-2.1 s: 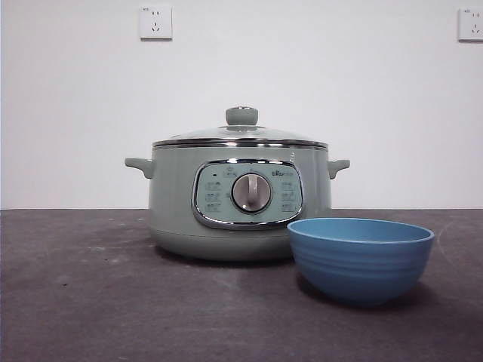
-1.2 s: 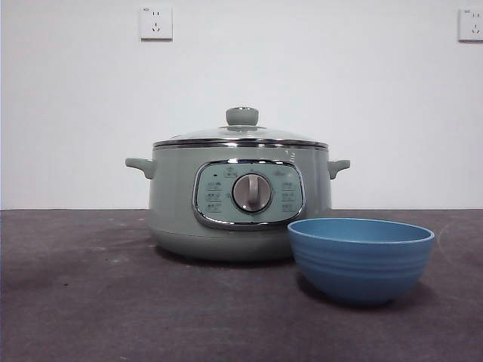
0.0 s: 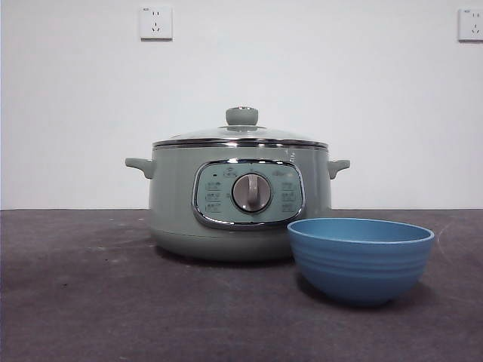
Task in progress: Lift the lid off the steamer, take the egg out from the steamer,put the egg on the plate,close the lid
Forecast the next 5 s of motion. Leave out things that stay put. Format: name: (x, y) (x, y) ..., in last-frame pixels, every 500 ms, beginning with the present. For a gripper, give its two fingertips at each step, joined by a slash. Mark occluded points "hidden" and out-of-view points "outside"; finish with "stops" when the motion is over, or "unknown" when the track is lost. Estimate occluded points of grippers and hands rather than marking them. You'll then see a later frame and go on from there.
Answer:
glass lid with grey-green knob: (241, 133) (241, 133) (241, 133) (241, 133) (241, 133) (241, 133) (241, 133) (242, 132) (228, 94) (209, 46) hidden
left gripper: outside outside outside (189, 49)/(234, 23) (219, 104)/(264, 94) (223, 120)/(266, 115) (227, 124)/(261, 122) (232, 124)/(259, 122) (217, 79)/(245, 76) (196, 19)/(226, 14) outside

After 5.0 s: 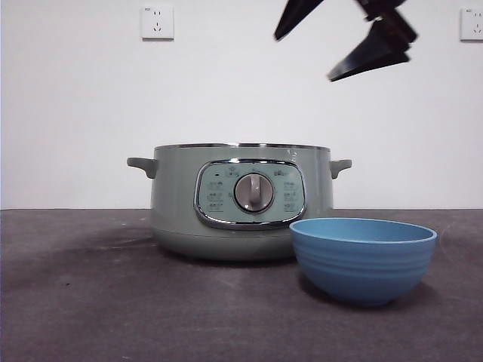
brown egg: hidden hidden hidden hidden hidden (386, 56) (352, 221) hidden hidden (352, 258) hidden
right gripper: (276, 38)/(330, 79) (205, 138)/(260, 145) (208, 201)/(248, 206) (223, 185)/(253, 188) outside (352, 61)/(404, 62) (319, 226)/(365, 223) (324, 265)/(367, 264) (315, 240)/(363, 243) (325, 80)/(371, 100) outside

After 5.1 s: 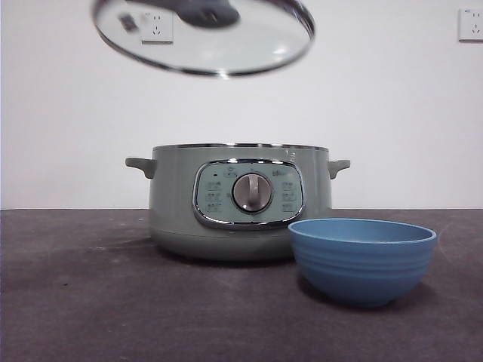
glass lid with grey-green knob: (204, 27) (239, 105) (246, 129) (241, 131) stops
left gripper: outside (226, 90)/(256, 85) (235, 121)/(261, 118) (231, 124)/(257, 122) (217, 108)/(250, 102) (186, 66)/(235, 52) outside outside outside outside outside

